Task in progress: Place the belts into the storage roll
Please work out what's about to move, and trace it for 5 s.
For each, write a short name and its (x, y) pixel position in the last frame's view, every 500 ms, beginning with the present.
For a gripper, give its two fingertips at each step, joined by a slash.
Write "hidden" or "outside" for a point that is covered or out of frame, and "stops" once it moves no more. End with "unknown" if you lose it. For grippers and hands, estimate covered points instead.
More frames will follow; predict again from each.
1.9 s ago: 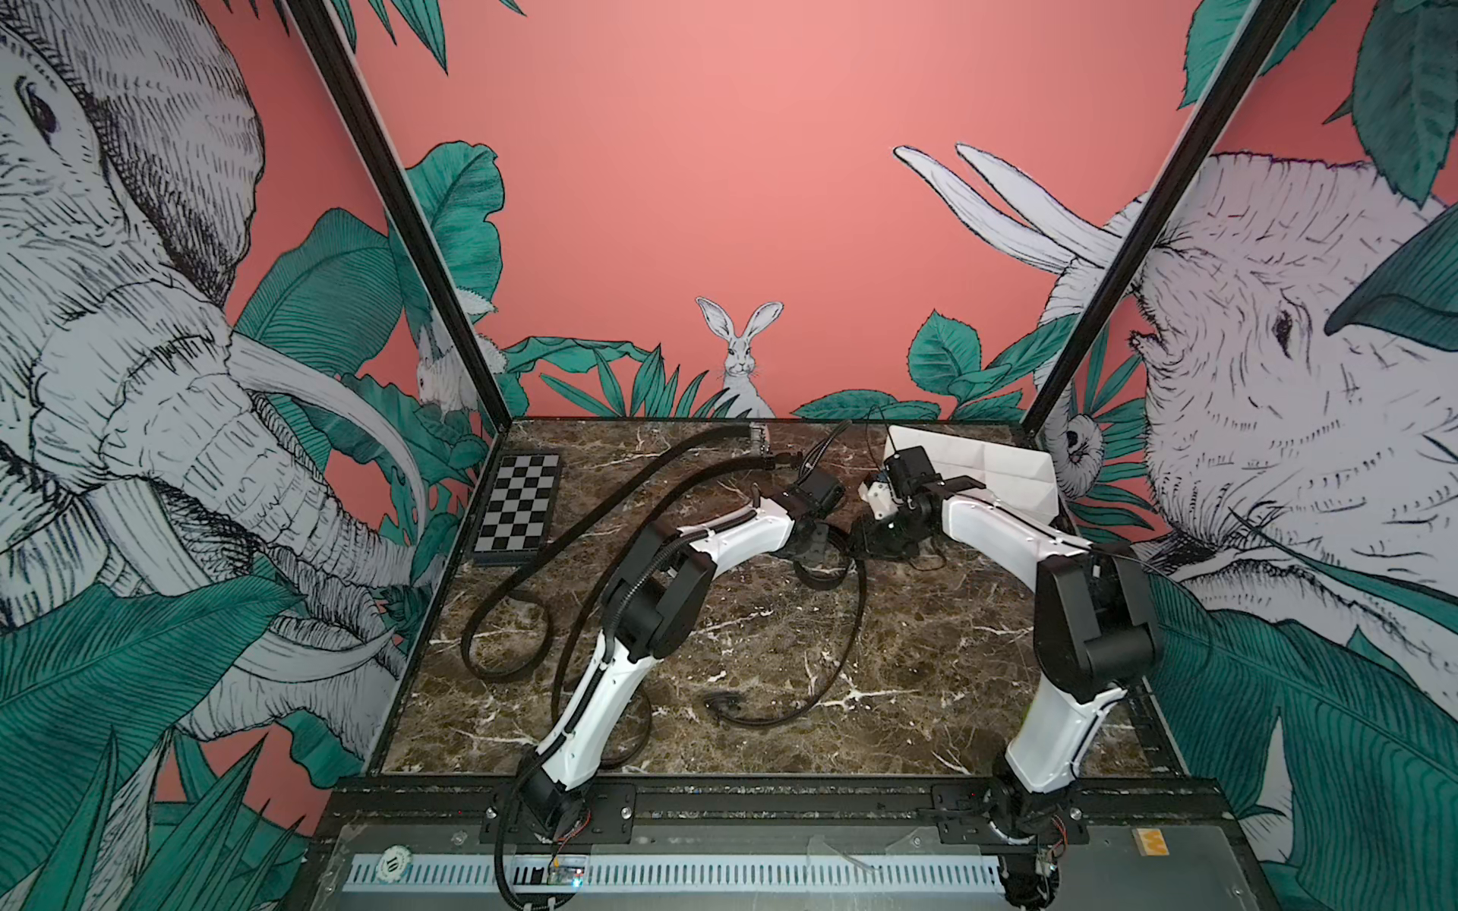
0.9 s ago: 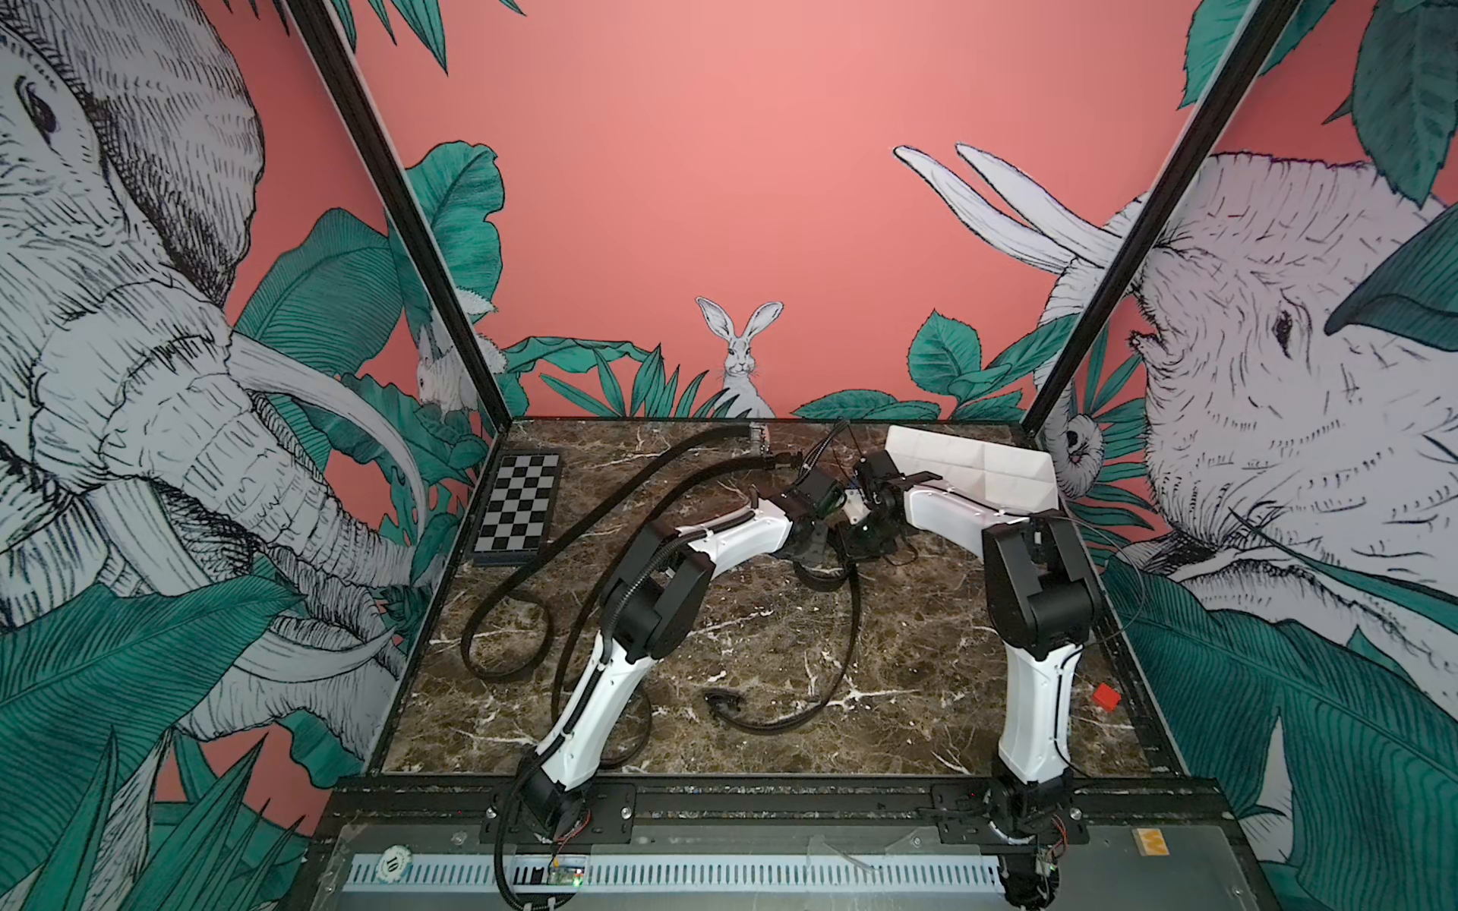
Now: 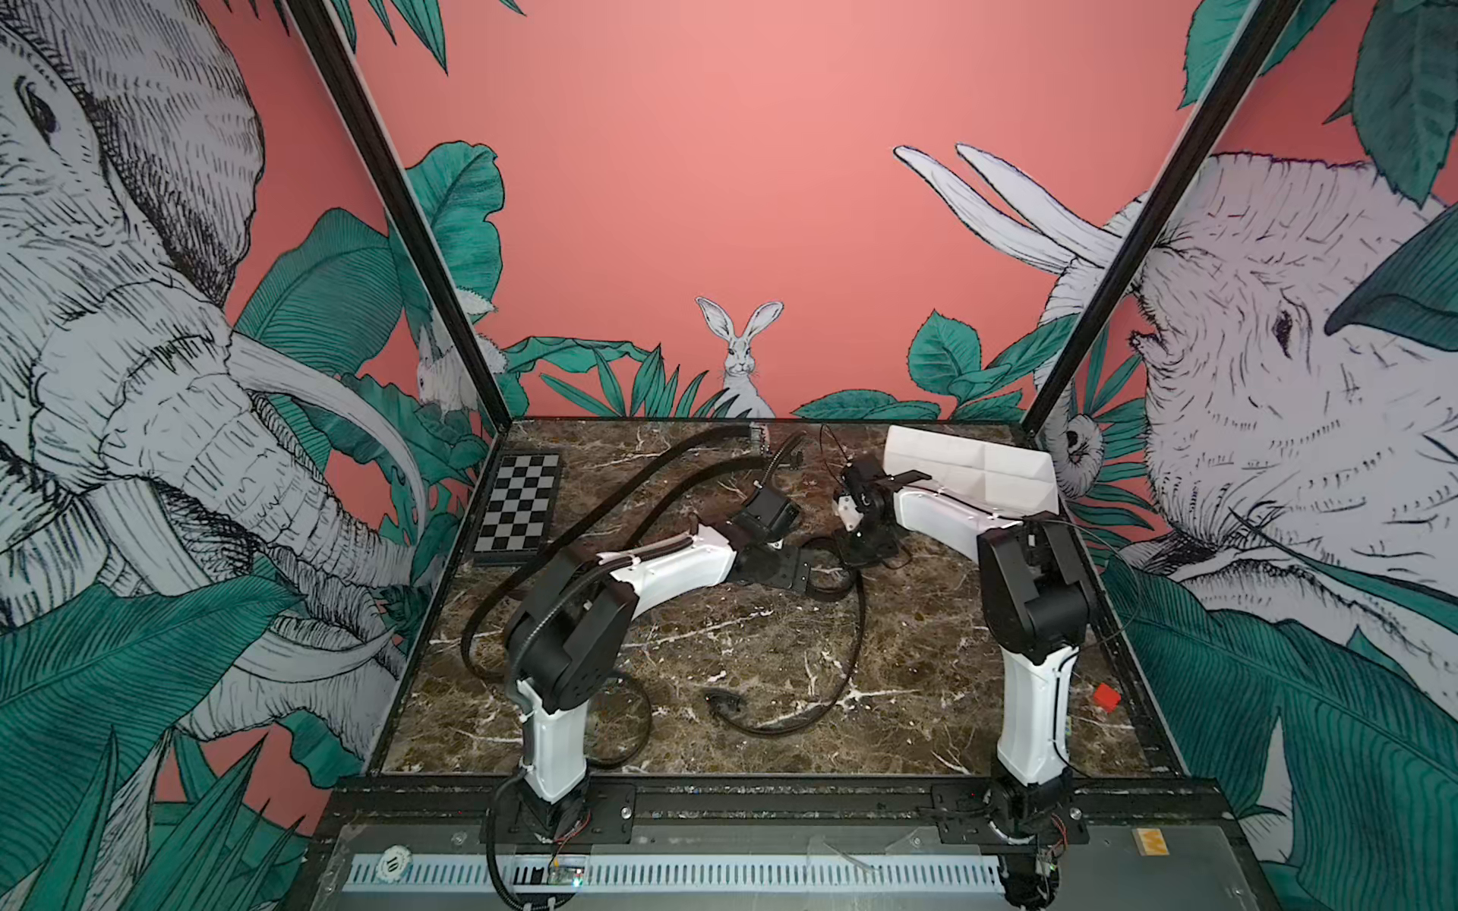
black belt: (813, 629) (813, 629) (813, 629) (812, 627) (822, 608) (835, 584) (830, 588) (822, 599) (809, 612) stops
left gripper: (804, 597)/(811, 565) (813, 653)/(825, 626) (821, 709)/(840, 686) (815, 724)/(834, 708) (811, 661)/(825, 647) (810, 583)/(819, 569) (791, 592)/(801, 577) (775, 629)/(785, 594) (765, 648)/(772, 608) (771, 645)/(776, 610) (778, 645)/(787, 614)
right gripper: (848, 565)/(841, 549) (848, 565)/(841, 549) (848, 565)/(841, 549) (848, 565)/(841, 549) (856, 577)/(848, 563) (866, 595)/(857, 584) (859, 608)/(850, 597) (850, 619)/(841, 608) (838, 635)/(829, 623) stops

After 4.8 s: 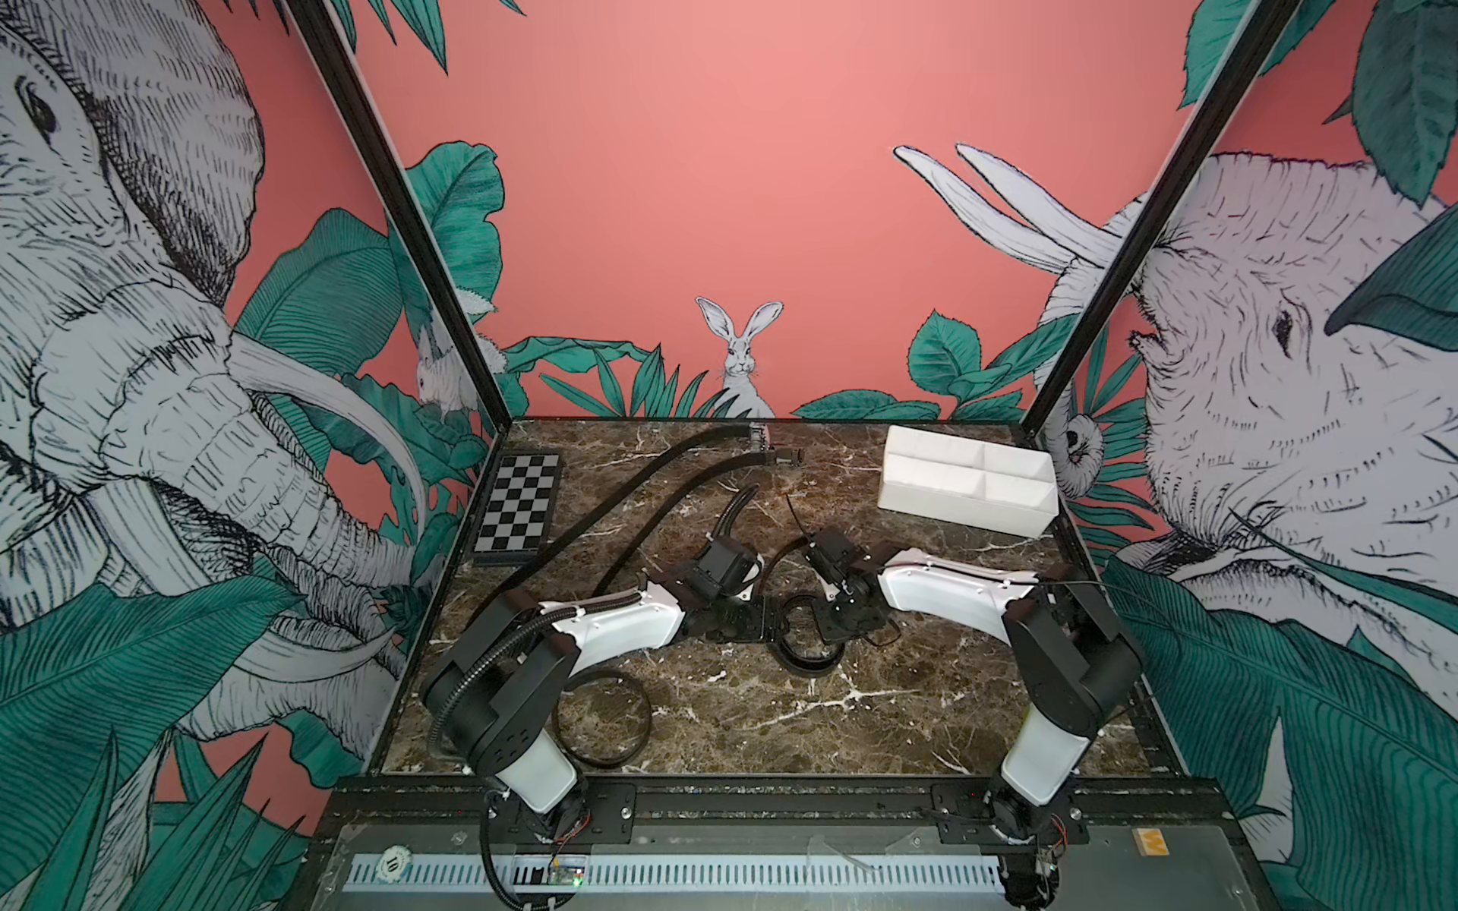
black belt: (802, 619) (804, 619) (804, 621) (801, 622) (797, 624) (788, 627) (777, 628) stops
left gripper: (777, 640)/(781, 610) (780, 653)/(794, 619) (783, 661)/(800, 633) (778, 655)/(794, 633) (770, 648)/(786, 630) (760, 648)/(775, 634) (747, 649)/(759, 639) (741, 645)/(752, 636) (737, 641)/(748, 632) stops
right gripper: (831, 640)/(822, 629) (831, 640)/(822, 629) (831, 640)/(822, 629) (831, 641)/(822, 630) (830, 645)/(821, 634) (831, 612)/(819, 602) (835, 554)/(816, 546) (846, 578)/(827, 570) (849, 607)/(832, 598) (837, 612)/(822, 601) (825, 616)/(813, 605)

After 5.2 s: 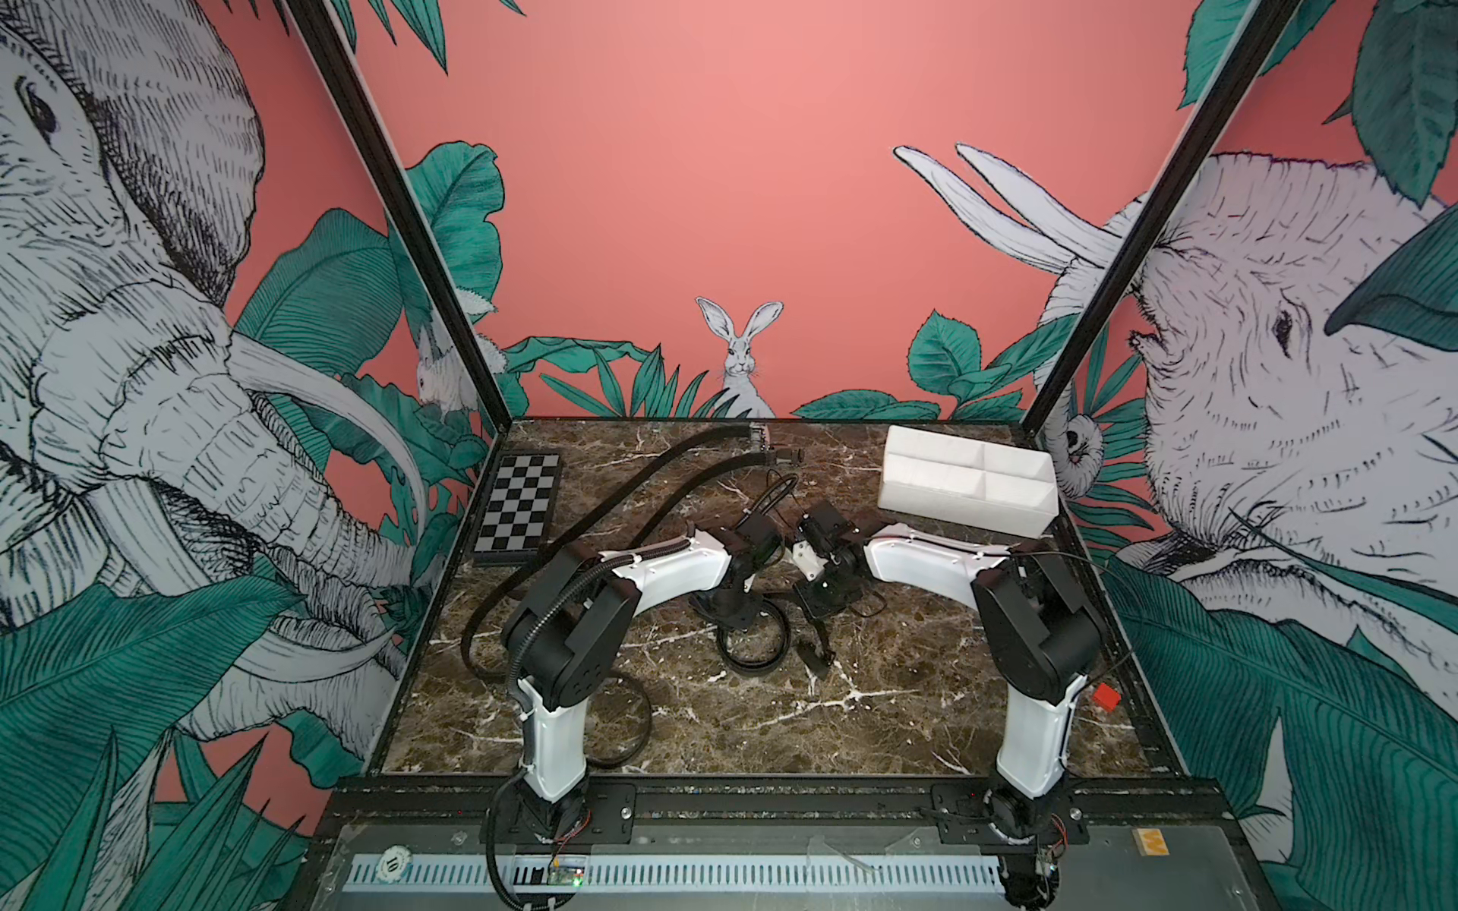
left gripper: (729, 631)/(740, 624) (726, 625)/(737, 618) (722, 619)/(733, 612) (720, 613)/(731, 606) (722, 609)/(733, 602) (728, 604)/(739, 597) (737, 599)/(749, 593) stops
right gripper: (820, 617)/(809, 606) (832, 623)/(821, 612) (845, 629)/(833, 618) (836, 638)/(824, 625) (811, 627)/(798, 613) (812, 603)/(797, 586) (813, 608)/(801, 587) (815, 589)/(804, 566) (801, 577)/(789, 560) (801, 595)/(792, 577) (800, 597)/(791, 581)

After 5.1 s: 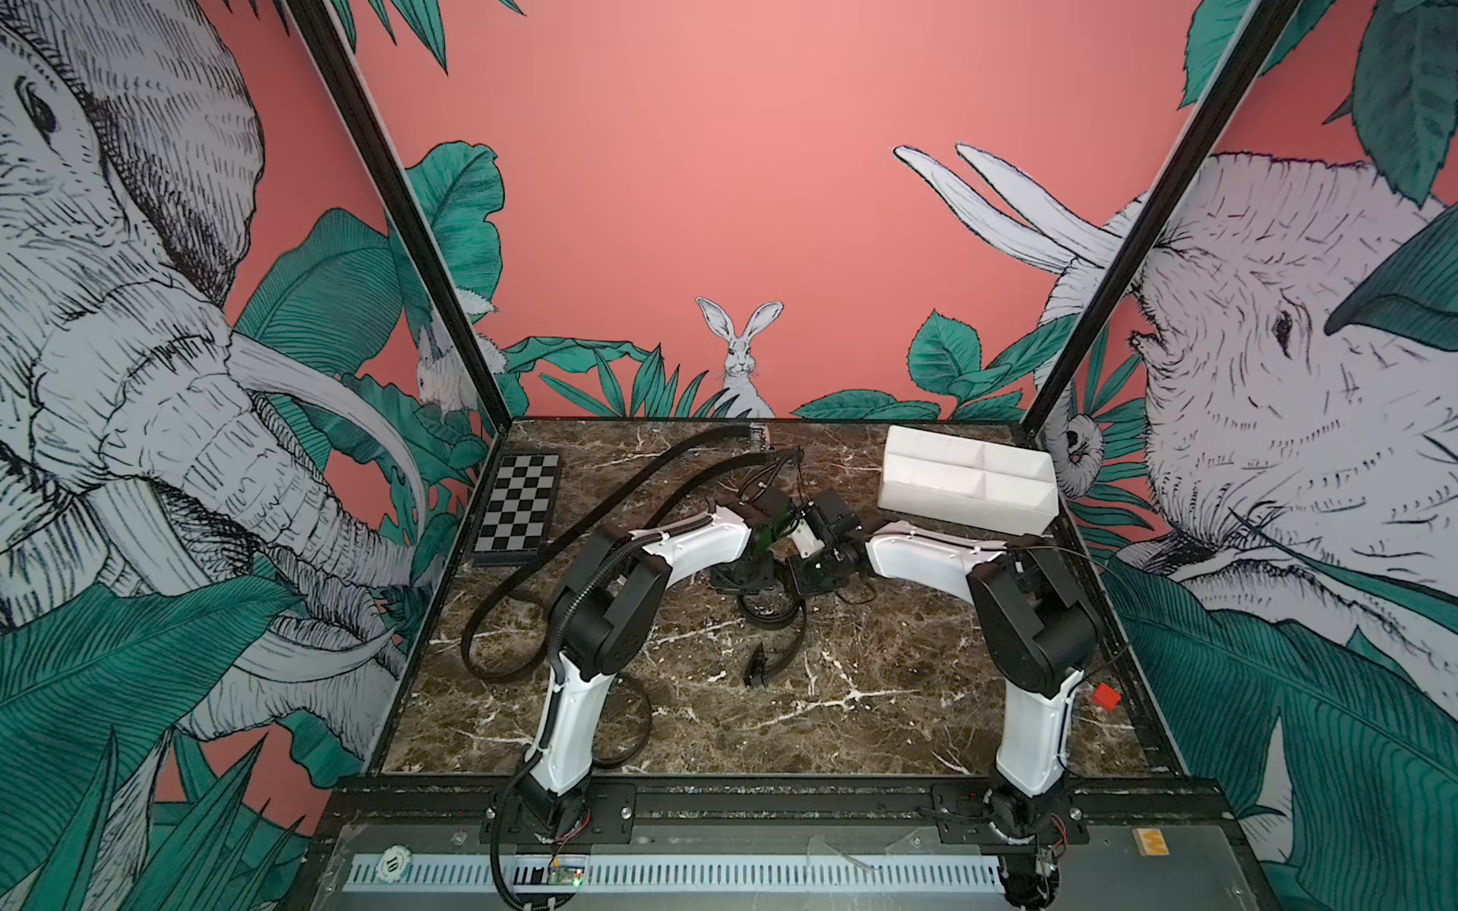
left gripper: (743, 597)/(759, 588) (743, 597)/(759, 588) (744, 600)/(761, 588) (755, 607)/(771, 589) (763, 613)/(774, 587) (753, 611)/(761, 584) (759, 611)/(769, 585) (759, 609)/(772, 585) (762, 611)/(777, 591) (766, 615)/(783, 597) (770, 619)/(788, 604)

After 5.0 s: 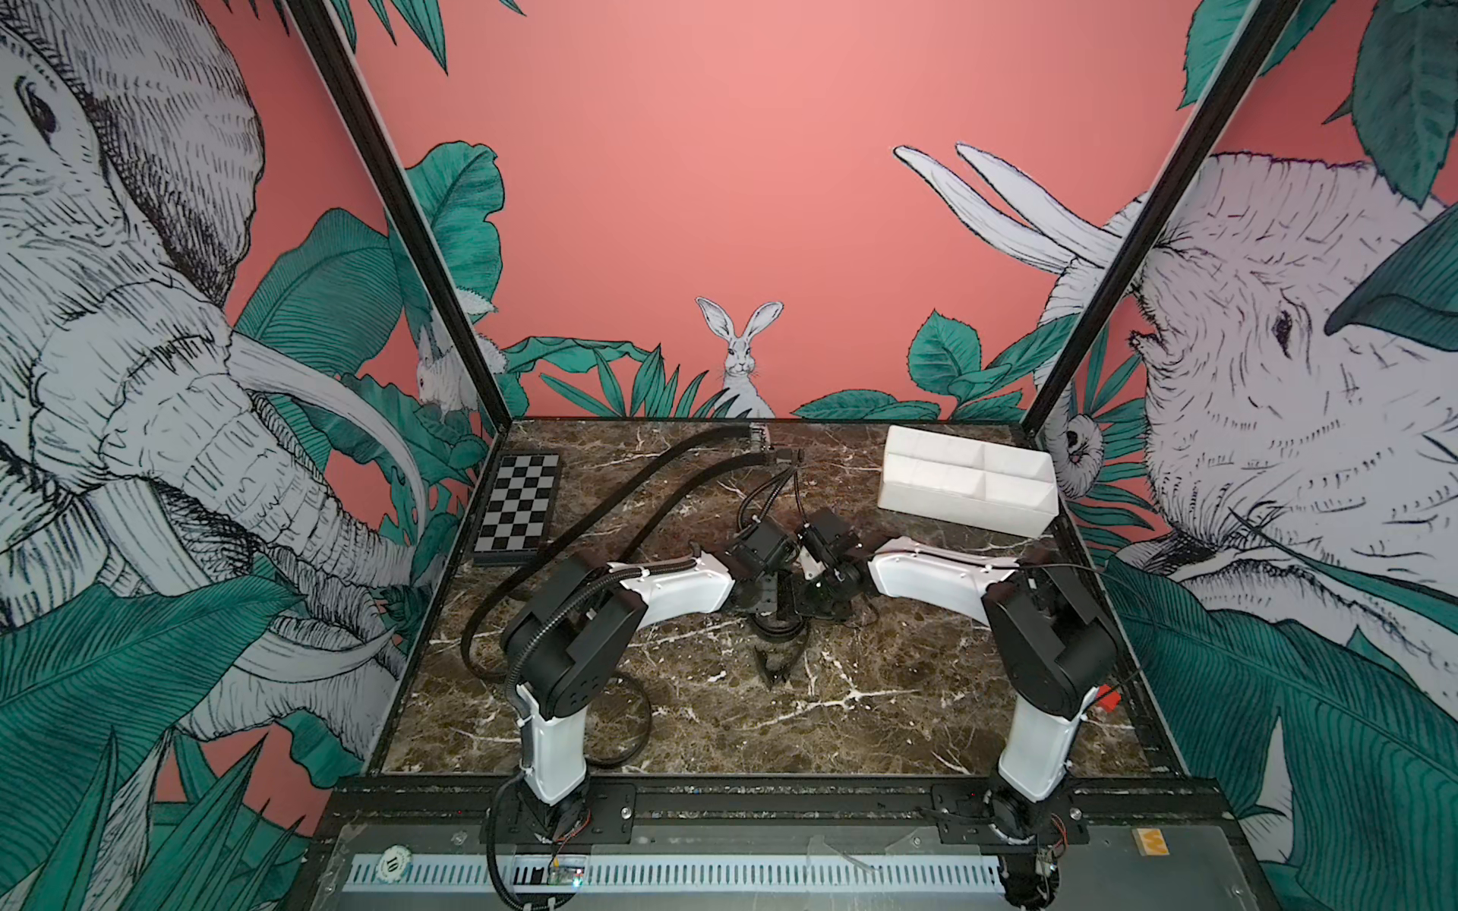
black belt: (779, 624) (782, 622) (785, 620) (788, 612) (791, 606) (791, 606) (789, 606) (790, 607) (791, 608) (812, 594) (860, 546)
left gripper: (770, 619)/(788, 604) (772, 624)/(788, 604) (774, 629)/(788, 605) (772, 621)/(782, 593) (770, 613)/(778, 583) (770, 613)/(780, 586) (776, 619)/(789, 595) (781, 622)/(794, 600) (780, 622)/(794, 601) (785, 613)/(794, 580) (781, 606)/(784, 560)
right gripper: (813, 613)/(802, 599) (814, 612)/(803, 599) (815, 611)/(804, 599) (811, 601)/(799, 591) (806, 592)/(795, 583) (806, 592)/(795, 583) (816, 603)/(804, 592) (823, 611)/(812, 600) (825, 613)/(813, 601) (843, 602)/(831, 592) (888, 560)/(877, 550)

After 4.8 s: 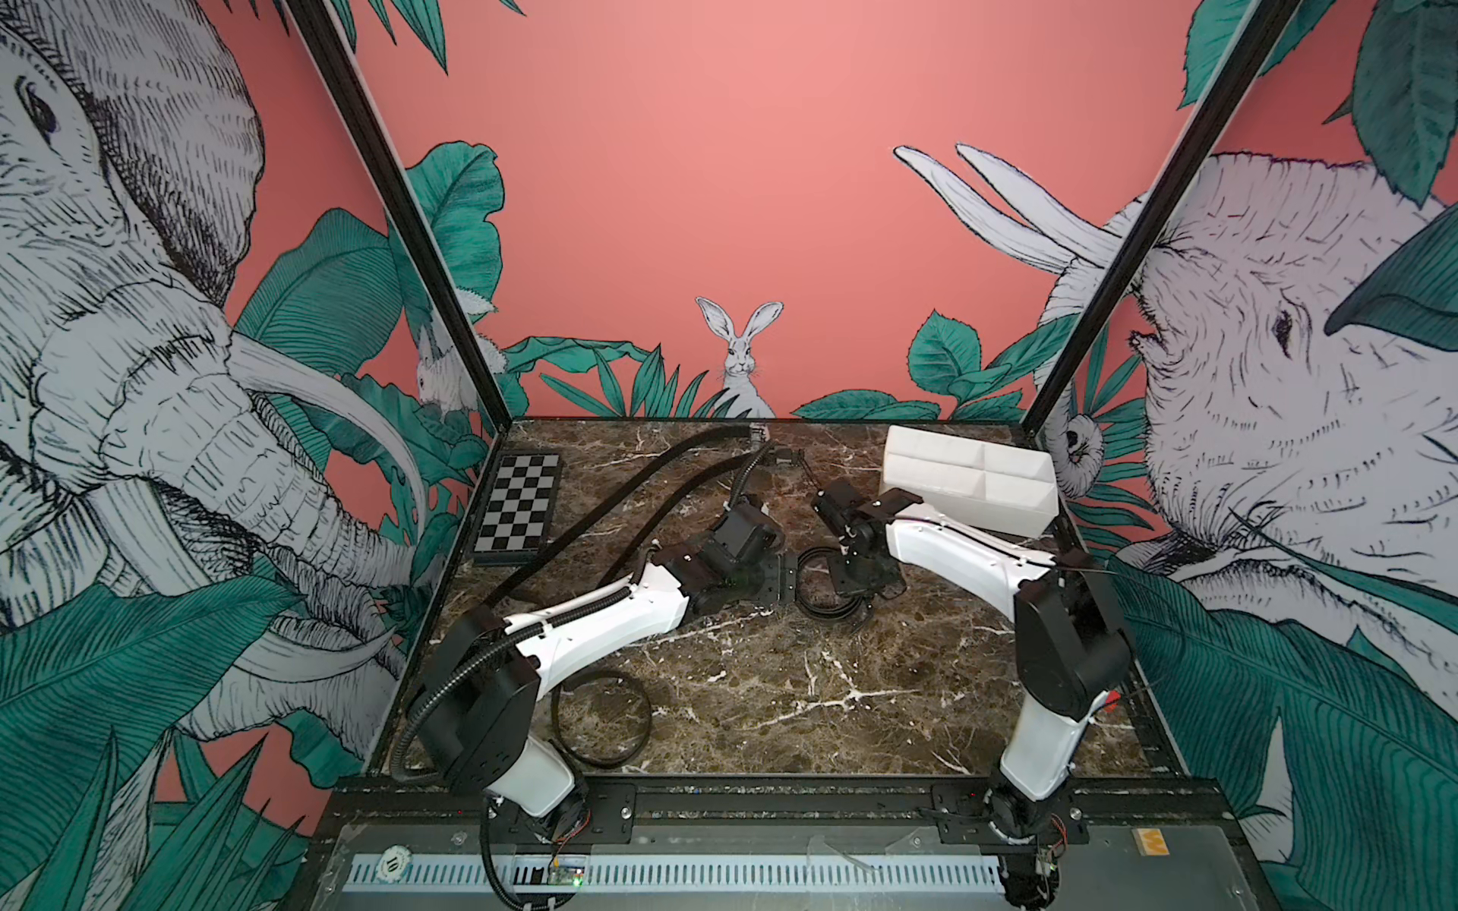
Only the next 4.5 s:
black belt: (834, 581) (900, 494) (920, 451) (921, 435) (922, 420) (931, 435) (938, 448) stops
left gripper: (791, 604)/(795, 558) (768, 610)/(768, 563) (768, 610)/(768, 567) (766, 613)/(766, 570) stops
right gripper: (861, 592)/(850, 583) (927, 512)/(918, 501) (943, 474)/(934, 465) (945, 459)/(937, 449) (947, 445)/(940, 434) (950, 459)/(943, 448) (953, 473)/(946, 462) stops

